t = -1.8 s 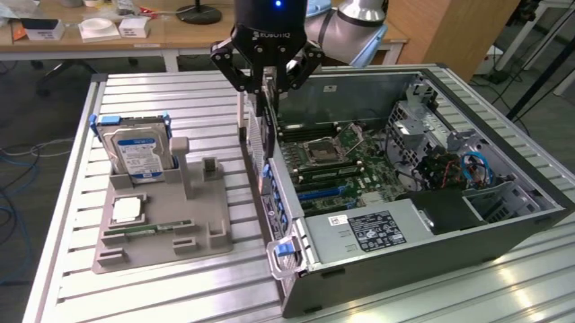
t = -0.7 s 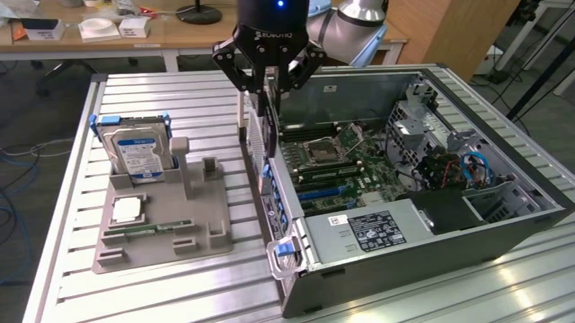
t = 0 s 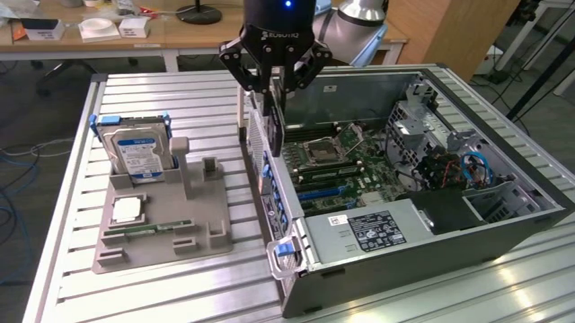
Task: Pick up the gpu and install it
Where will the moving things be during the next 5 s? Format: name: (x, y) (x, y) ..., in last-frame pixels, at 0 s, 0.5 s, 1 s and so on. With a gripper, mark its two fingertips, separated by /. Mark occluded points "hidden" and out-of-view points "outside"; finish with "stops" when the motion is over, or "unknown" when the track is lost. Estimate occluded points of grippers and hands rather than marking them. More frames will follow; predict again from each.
graphics card: (276, 117) (280, 116) (282, 116) (282, 116) (282, 116) (282, 116) (288, 116) (295, 116) (299, 116) stops
gripper: (278, 113)/(266, 114) (282, 113)/(270, 113) (284, 113)/(273, 113) (284, 113)/(273, 113) (283, 113)/(272, 113) (284, 113)/(273, 113) (291, 113)/(279, 113) (299, 113)/(287, 113) stops

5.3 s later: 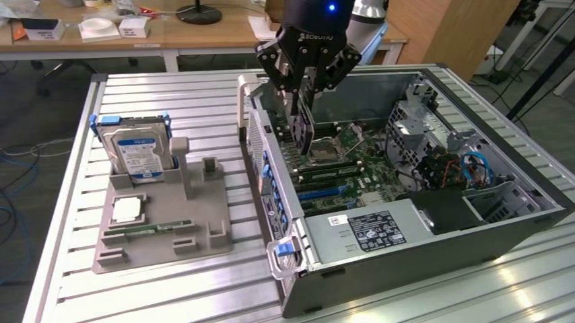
graphics card: (300, 116) (301, 116) (304, 115) (308, 115) (312, 115) (318, 114) (324, 112) (331, 112) (336, 112) (342, 111) (347, 109)
gripper: (303, 112)/(292, 113) (304, 112)/(293, 113) (307, 112)/(296, 112) (311, 112)/(300, 112) (315, 111)/(304, 112) (321, 111)/(311, 111) (327, 110)/(317, 111) (334, 110)/(323, 110) (340, 109)/(329, 110) (345, 109)/(335, 109) (350, 108)/(340, 109)

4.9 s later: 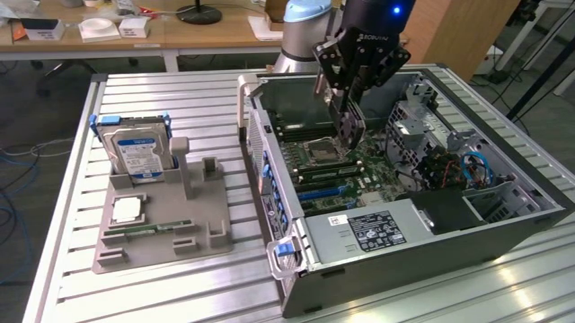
graphics card: (346, 109) (352, 109) (356, 108) (361, 108) (365, 108) stops
gripper: (349, 108)/(339, 109) (355, 108)/(345, 109) (360, 108)/(350, 108) (364, 107)/(355, 108) (369, 107)/(360, 107) stops

